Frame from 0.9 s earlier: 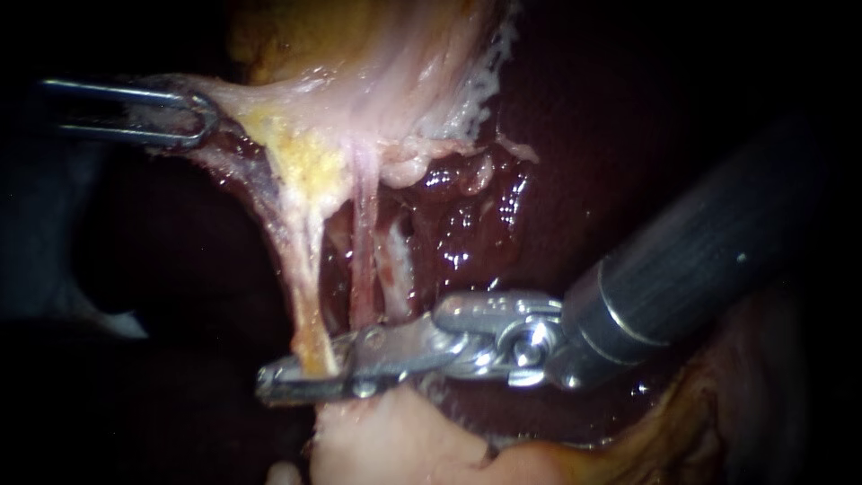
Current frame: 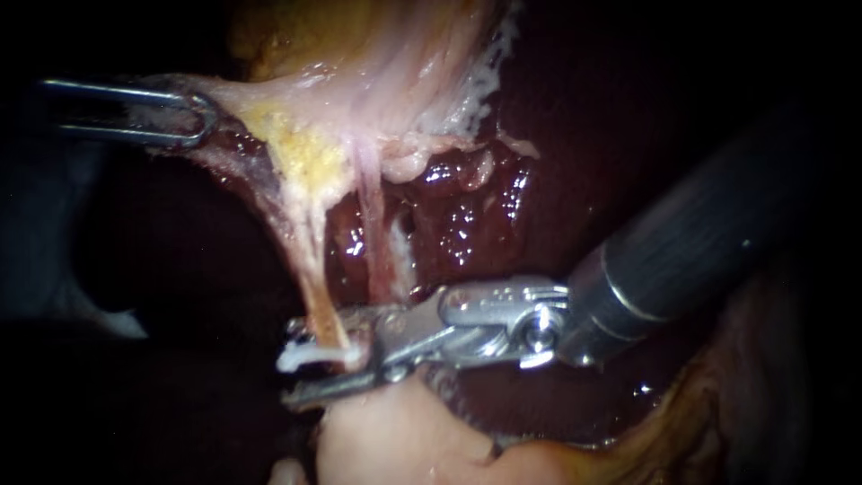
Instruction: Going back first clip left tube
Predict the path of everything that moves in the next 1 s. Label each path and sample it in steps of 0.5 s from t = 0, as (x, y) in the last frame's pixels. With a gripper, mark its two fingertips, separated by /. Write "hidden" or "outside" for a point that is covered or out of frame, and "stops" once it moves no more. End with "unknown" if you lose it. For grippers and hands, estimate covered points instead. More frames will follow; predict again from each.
right gripper: (288, 327)/(284, 401) (383, 267)/(380, 355) (470, 253)/(475, 344)

